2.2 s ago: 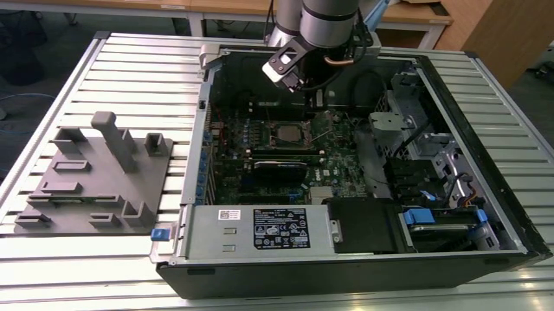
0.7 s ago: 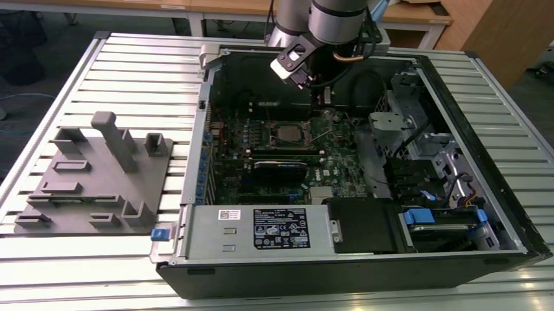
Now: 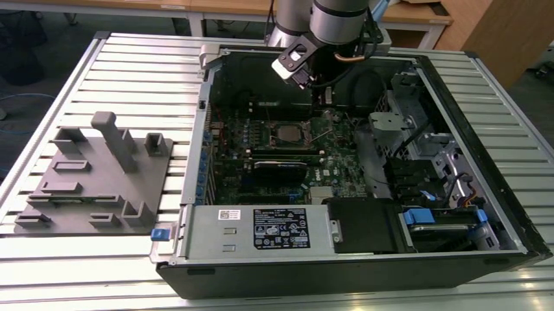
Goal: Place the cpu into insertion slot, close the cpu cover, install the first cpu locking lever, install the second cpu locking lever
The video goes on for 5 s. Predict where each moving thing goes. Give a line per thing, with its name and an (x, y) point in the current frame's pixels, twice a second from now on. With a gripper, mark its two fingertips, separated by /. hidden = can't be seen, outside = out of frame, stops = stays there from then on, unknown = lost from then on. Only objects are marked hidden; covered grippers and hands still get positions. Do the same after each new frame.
gripper: (316, 121)/(316, 121) (316, 121)/(316, 121) (317, 121)/(317, 121) (320, 121)/(320, 121) (323, 121)/(323, 121) (327, 121)/(327, 121) (331, 121)/(331, 121) (334, 121)/(334, 121) (338, 121)/(338, 121) stops

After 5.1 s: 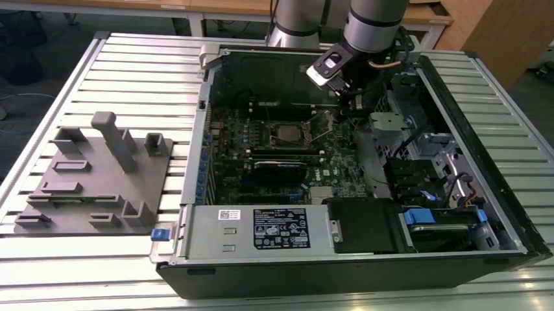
metal CPU socket cover: (321, 124) (321, 124) (321, 124) (321, 124) (321, 124) (320, 124) (319, 123) (317, 122) (313, 120) (309, 119) (307, 119)
gripper: (340, 124)/(340, 124) (340, 126)/(340, 126) (340, 126)/(340, 126) (340, 126)/(340, 126) (339, 126)/(339, 126) (337, 126)/(337, 126) (334, 126)/(334, 126) (330, 126)/(330, 126) (326, 126)/(326, 126) (321, 126)/(321, 126) (318, 126)/(318, 126)

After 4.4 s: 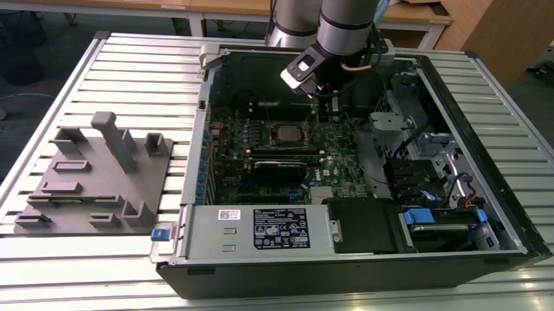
metal CPU socket cover: (310, 119) (307, 119) (303, 122) (296, 127) (289, 133) stops
gripper: (322, 126)/(322, 126) (318, 126)/(318, 126) (315, 126)/(315, 126) (312, 127)/(312, 126) (311, 127)/(311, 126) (311, 127)/(311, 126) (308, 127)/(308, 126) (304, 127)/(304, 127) (300, 127)/(300, 127) stops

